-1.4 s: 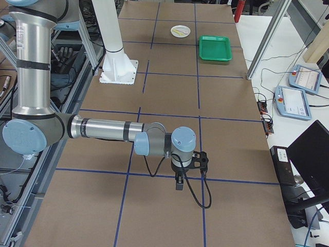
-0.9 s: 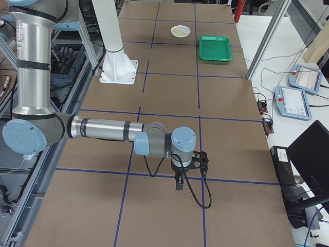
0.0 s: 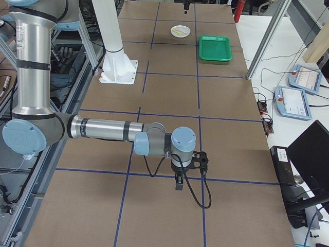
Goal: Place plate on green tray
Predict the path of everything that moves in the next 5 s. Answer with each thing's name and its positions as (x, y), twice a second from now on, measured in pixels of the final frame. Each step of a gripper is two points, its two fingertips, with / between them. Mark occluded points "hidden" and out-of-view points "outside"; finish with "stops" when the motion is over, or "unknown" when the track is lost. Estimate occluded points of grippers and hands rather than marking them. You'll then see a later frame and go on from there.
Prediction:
white plate with yellow cutlery: (180, 31) (180, 31) (180, 31) (180, 32) (179, 32) (181, 34) (194, 39) (207, 43) (215, 47) stops
right gripper (far arm): (186, 14)/(186, 12) (185, 21)/(186, 19) (185, 27)/(185, 26) (183, 28)/(184, 27) (182, 28)/(182, 27) (183, 29)/(183, 28) (193, 33)/(194, 32) (204, 38)/(204, 36) (211, 40)/(211, 39) (209, 36)/(209, 34) (204, 26)/(203, 25)

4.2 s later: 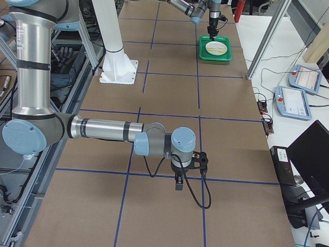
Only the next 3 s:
right gripper (far arm): (213, 41)/(212, 40) (207, 32)/(206, 30) (202, 23)/(201, 21) outside outside outside outside

